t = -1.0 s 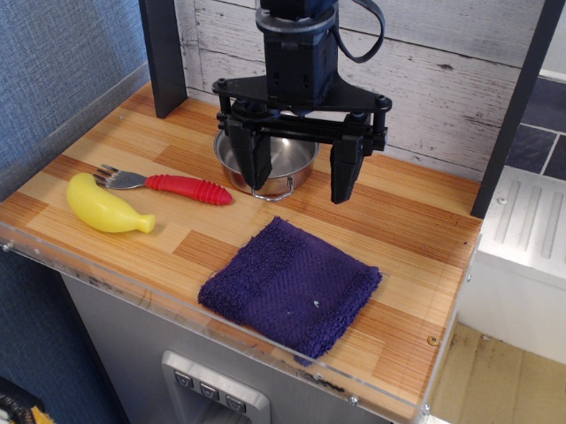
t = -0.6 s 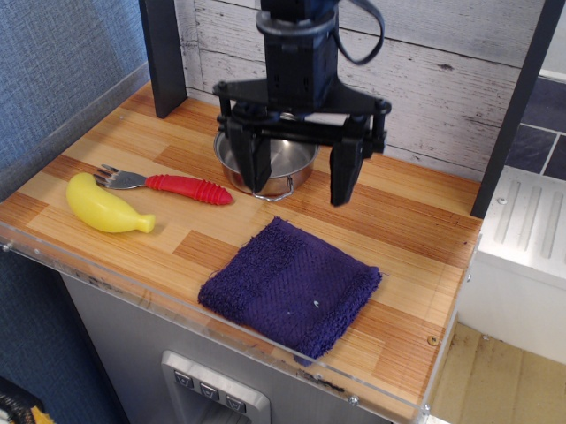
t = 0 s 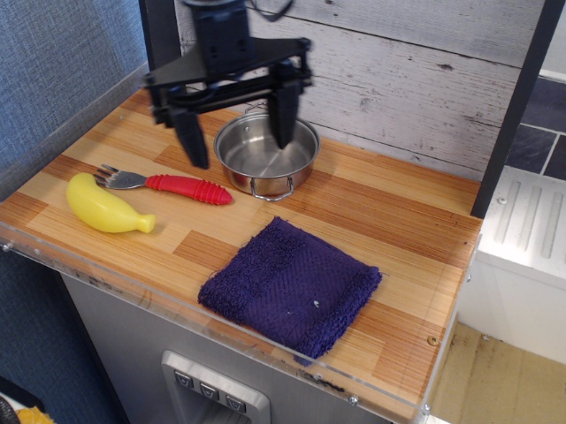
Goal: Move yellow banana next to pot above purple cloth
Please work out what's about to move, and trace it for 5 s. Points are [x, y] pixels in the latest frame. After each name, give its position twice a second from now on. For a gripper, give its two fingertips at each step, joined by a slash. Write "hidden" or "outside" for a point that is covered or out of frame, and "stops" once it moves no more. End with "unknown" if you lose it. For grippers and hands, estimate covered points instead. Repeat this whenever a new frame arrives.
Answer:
yellow toy banana: [105, 208] [105, 208] [105, 208] [105, 208] [105, 208] [114, 199] [123, 189] [181, 155] [272, 103] [351, 140] [387, 179]
black robot gripper: [203, 168]/[283, 148] [130, 188]/[201, 152] [96, 192]/[159, 155] [81, 210]/[140, 174] [73, 237]/[127, 201] [83, 225]/[130, 194] [94, 213]/[132, 186] [152, 175]/[188, 152] [241, 120]/[281, 101] [318, 152]/[363, 139] [355, 187]/[400, 179]

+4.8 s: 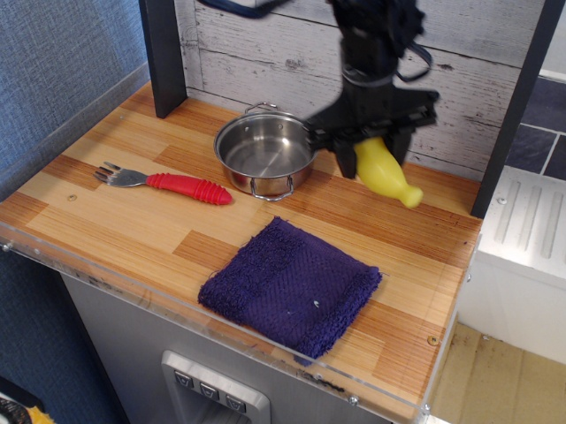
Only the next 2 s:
yellow toy banana: [382, 169] [395, 195] [403, 210] stops
black robot gripper: [349, 178]/[395, 169] [363, 201]/[408, 194] [368, 214]/[416, 208] [361, 211]/[417, 206] [353, 208]/[418, 204]

